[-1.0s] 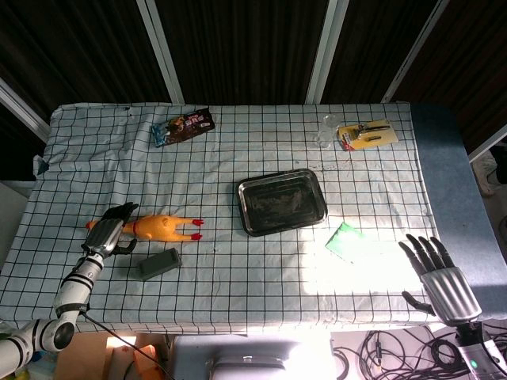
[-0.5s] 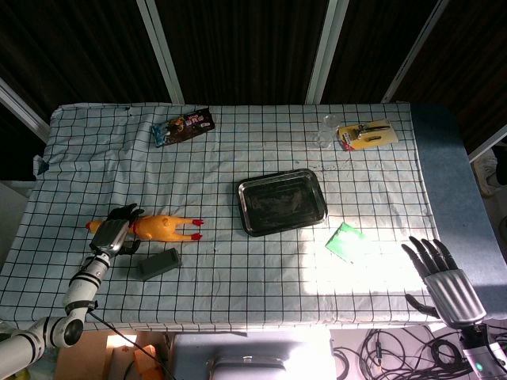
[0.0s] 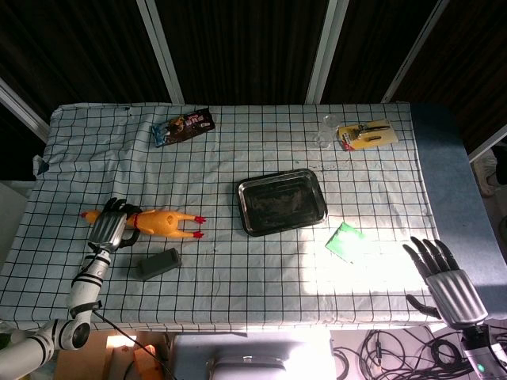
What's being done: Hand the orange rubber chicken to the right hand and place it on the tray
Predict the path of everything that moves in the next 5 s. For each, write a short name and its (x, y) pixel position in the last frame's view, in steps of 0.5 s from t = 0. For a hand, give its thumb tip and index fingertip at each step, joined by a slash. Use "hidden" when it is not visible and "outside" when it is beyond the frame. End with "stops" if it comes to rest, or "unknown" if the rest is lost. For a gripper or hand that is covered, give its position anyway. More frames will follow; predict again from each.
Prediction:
orange rubber chicken: (147, 223) (157, 218) (184, 230) (205, 239) (204, 241) (203, 242) (205, 247) (206, 247) (205, 250) (207, 247) (209, 246)
left robot hand: (139, 230)/(141, 211) (147, 228)/(148, 208) (172, 239)/(174, 219) (194, 246)/(197, 227) (193, 248)/(197, 229) (193, 251)/(196, 230) (194, 255)/(197, 234) (196, 256)/(198, 235) stops
right robot hand: (407, 296)/(403, 245) (390, 294)/(385, 243) (316, 260)/(306, 208) (252, 260)/(239, 213) (228, 258)/(221, 223) (223, 256)/(215, 225) (224, 263)/(214, 229) (221, 264)/(208, 223) (215, 261)/(209, 231) (223, 260)/(213, 220) (229, 260)/(217, 216)

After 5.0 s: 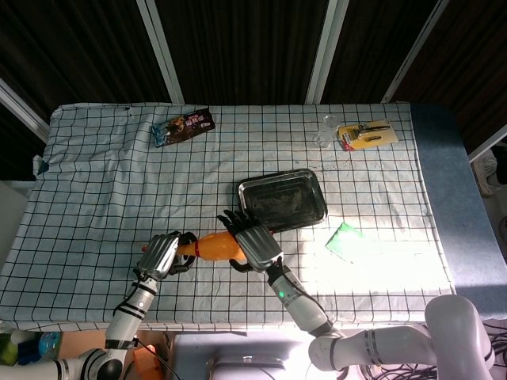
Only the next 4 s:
orange rubber chicken: (209, 246) (207, 243) (216, 234) (252, 212) (288, 192) (281, 198) stops
left robot hand: (194, 256)/(196, 238) (191, 254)/(193, 237) (185, 249)/(188, 226) (165, 241)/(166, 201) (139, 236)/(138, 198) (136, 238)/(134, 200) (134, 239)/(132, 201) (111, 252)/(109, 213) (86, 268)/(82, 228)
right robot hand: (230, 260)/(217, 216) (226, 250)/(219, 224) (234, 242)/(231, 216) (268, 222)/(270, 196) (304, 204)/(308, 180) (297, 209)/(302, 186) (297, 210)/(303, 178) (323, 214)/(329, 171) (351, 220)/(356, 175)

